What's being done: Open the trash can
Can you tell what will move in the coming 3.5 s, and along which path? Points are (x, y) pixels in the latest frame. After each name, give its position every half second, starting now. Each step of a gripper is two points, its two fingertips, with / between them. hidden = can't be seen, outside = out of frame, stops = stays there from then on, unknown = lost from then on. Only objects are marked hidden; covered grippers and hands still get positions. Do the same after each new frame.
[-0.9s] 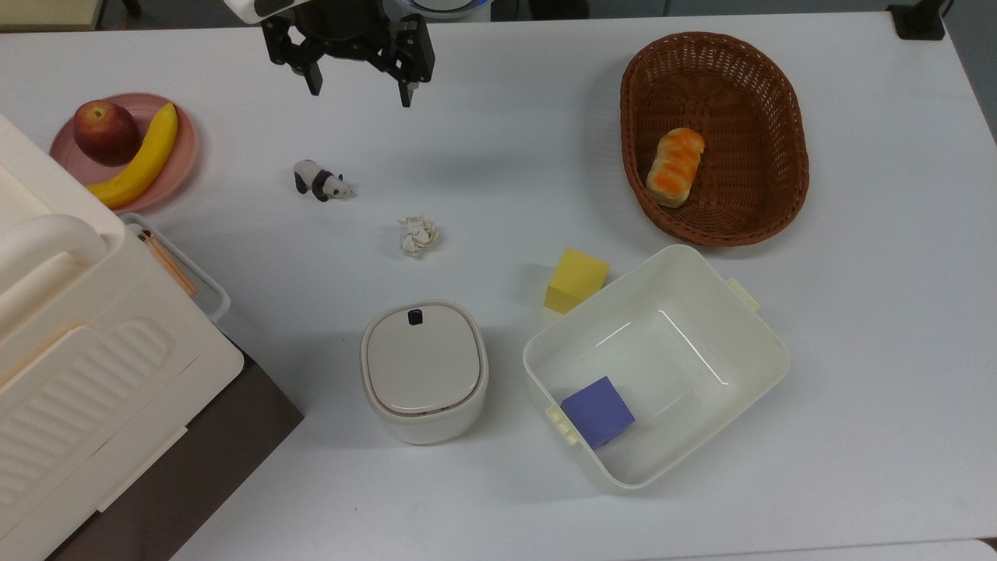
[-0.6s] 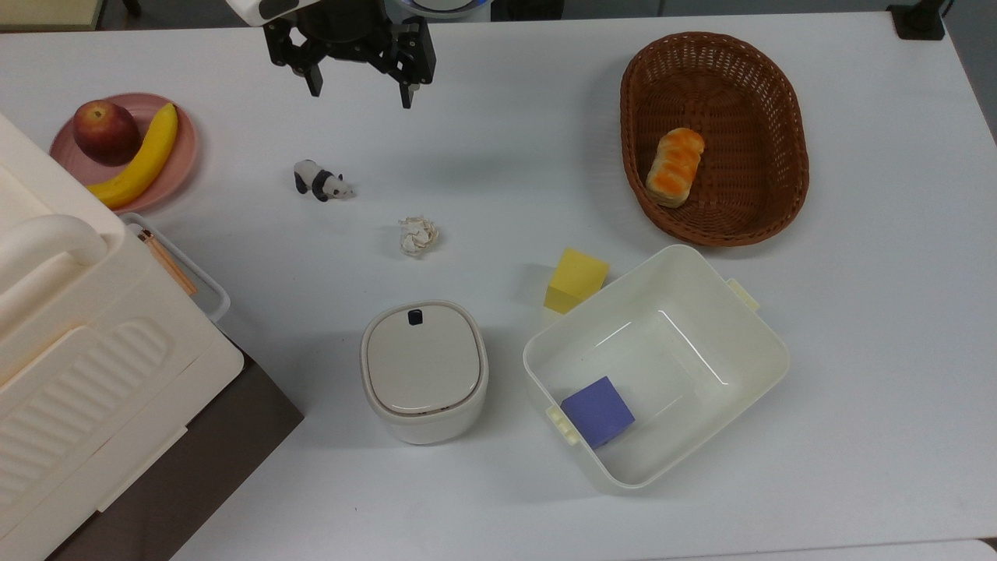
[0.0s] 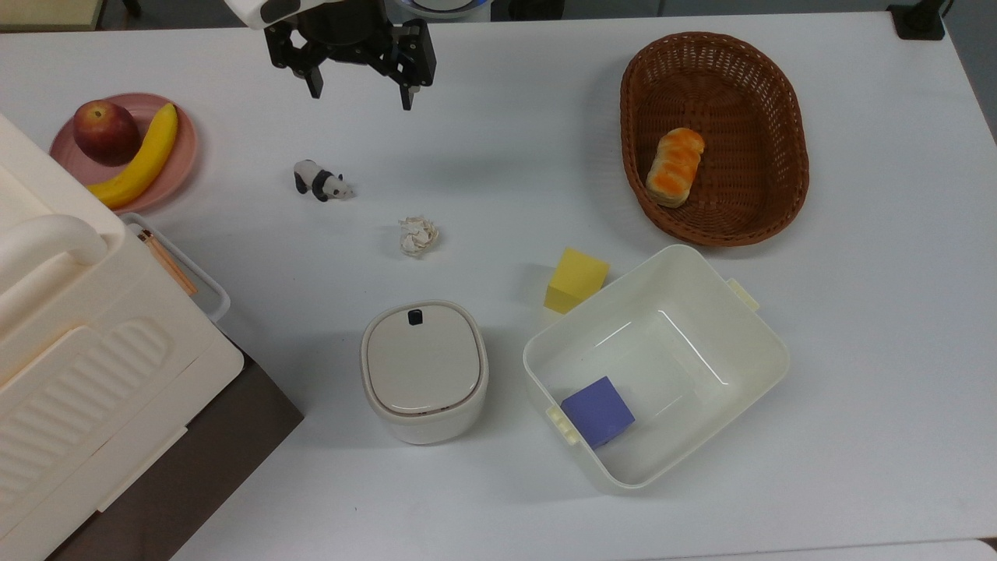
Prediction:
gripper: (323, 93)/(405, 103) (325, 105)/(407, 114) (330, 166)/(407, 170) (394, 276)/(405, 276) (430, 330)/(431, 330) (438, 329)/(438, 329) (431, 187)/(454, 185) (390, 84)/(477, 80)

